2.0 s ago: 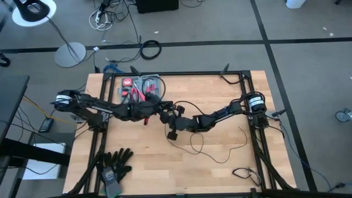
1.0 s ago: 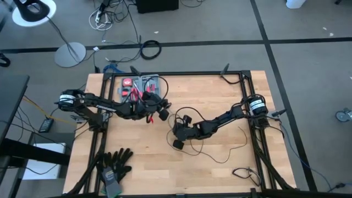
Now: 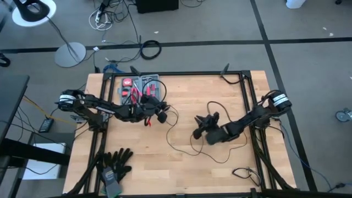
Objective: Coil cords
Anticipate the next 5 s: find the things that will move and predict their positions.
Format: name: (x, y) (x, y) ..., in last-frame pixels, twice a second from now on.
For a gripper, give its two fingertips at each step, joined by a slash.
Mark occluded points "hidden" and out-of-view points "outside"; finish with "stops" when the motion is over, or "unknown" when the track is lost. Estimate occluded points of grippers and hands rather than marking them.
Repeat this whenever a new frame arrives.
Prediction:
robot's left gripper: (164, 103)/(164, 103) (167, 101)/(167, 101) (168, 100)/(168, 100) (168, 99)/(168, 99) (168, 99)/(168, 99) (169, 100)/(169, 100) (167, 107)/(167, 107) (168, 110)/(168, 110) (167, 106)/(167, 106) (166, 104)/(166, 104) (166, 102)/(166, 102)
robot's right gripper: (194, 117)/(196, 116) (187, 108)/(188, 107) (179, 115)/(181, 111) (175, 115)/(178, 112) (176, 114)/(176, 114) (167, 121)/(167, 121) (163, 117)/(163, 117) (174, 109)/(174, 109) (177, 119)/(178, 117) (189, 123)/(189, 123) (179, 123)/(181, 120)

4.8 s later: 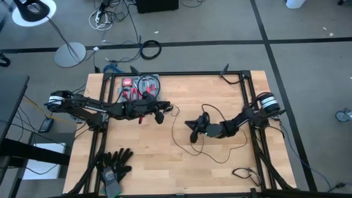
robot's right gripper: (184, 123)/(185, 122) (179, 117)/(182, 114) (176, 114)/(178, 111) (176, 114)/(176, 114) (167, 116)/(167, 116) (169, 117)/(169, 117) (171, 118)/(171, 118) (164, 122)/(164, 122) (161, 120)/(161, 120) (160, 117)/(160, 116) (162, 124)/(162, 121)

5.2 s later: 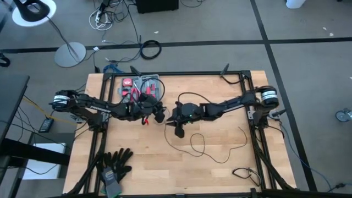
robot's left gripper: (162, 103)/(162, 103) (161, 102)/(161, 102) (163, 101)/(163, 101) (164, 100)/(164, 100) (164, 99)/(164, 99) (165, 99)/(165, 99) (168, 102)/(168, 102) (167, 99)/(167, 99) (169, 104)/(169, 104) (169, 107)/(169, 107) (171, 111)/(171, 111)
robot's right gripper: (167, 124)/(167, 121) (193, 121)/(194, 119) (194, 116)/(195, 115) (173, 121)/(175, 117) (170, 118)/(173, 114) (172, 119)/(172, 119) (166, 120)/(166, 120) (162, 124)/(162, 124) (160, 125)/(160, 125) (163, 120)/(163, 120) (164, 121)/(164, 121)

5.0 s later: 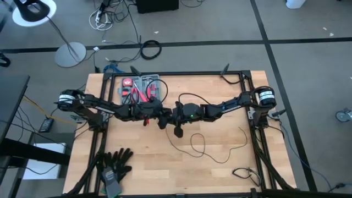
robot's left gripper: (171, 111)/(171, 111) (173, 108)/(173, 108) (173, 106)/(173, 106) (173, 104)/(173, 104) (171, 107)/(171, 107) (167, 105)/(167, 105) (160, 105)/(160, 105) (160, 103)/(160, 103) stops
robot's right gripper: (164, 121)/(164, 121) (163, 120)/(163, 120) (163, 121)/(163, 121) (164, 120)/(164, 120) (164, 119)/(164, 119) (170, 127)/(171, 123) (189, 119)/(190, 116) (181, 113)/(182, 110) (170, 110)/(171, 106) (166, 109)/(166, 104) (164, 109)/(164, 105)

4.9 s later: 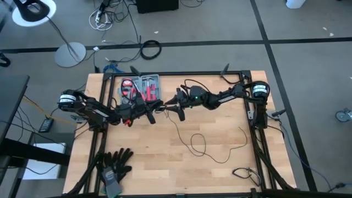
round black spool: (160, 108) (160, 108) (160, 108) (161, 110) (162, 112) (163, 115) stops
robot's left gripper: (160, 100)/(160, 100) (161, 100)/(161, 100) (161, 100)/(162, 101) (159, 101)/(161, 104) (157, 105)/(159, 108) (158, 105)/(159, 108) (158, 107)/(159, 110) (158, 109)/(159, 112) (158, 110)/(159, 113) (161, 110)/(161, 113) (162, 112)/(162, 112)
robot's right gripper: (165, 108)/(164, 104) (164, 109)/(164, 108) (164, 109)/(164, 109) (165, 110)/(165, 110) (166, 115)/(166, 115) stops

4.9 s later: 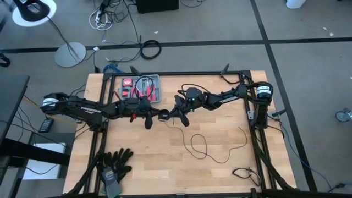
round black spool: (164, 115) (164, 112) (160, 106) (156, 99) (155, 97) (155, 97) (156, 97) (156, 95) (157, 95) (154, 93) (152, 94)
robot's left gripper: (162, 112)/(162, 112) (162, 112)/(162, 112) (157, 104)/(157, 104) (150, 98)/(150, 98) (151, 96)/(151, 96) (151, 95)/(151, 95) (152, 96)/(152, 96) (152, 94)/(152, 94) (152, 94)/(152, 94) (151, 93)/(151, 93) (148, 94)/(148, 94)
robot's right gripper: (167, 116)/(167, 116) (167, 113)/(167, 112) (176, 106)/(176, 104) (189, 108)/(189, 107) (173, 115)/(173, 113) (162, 114)/(163, 111) (163, 107)/(165, 103) (160, 105)/(162, 102) (160, 106)/(160, 106) (156, 111)/(156, 111) (156, 113)/(156, 113)

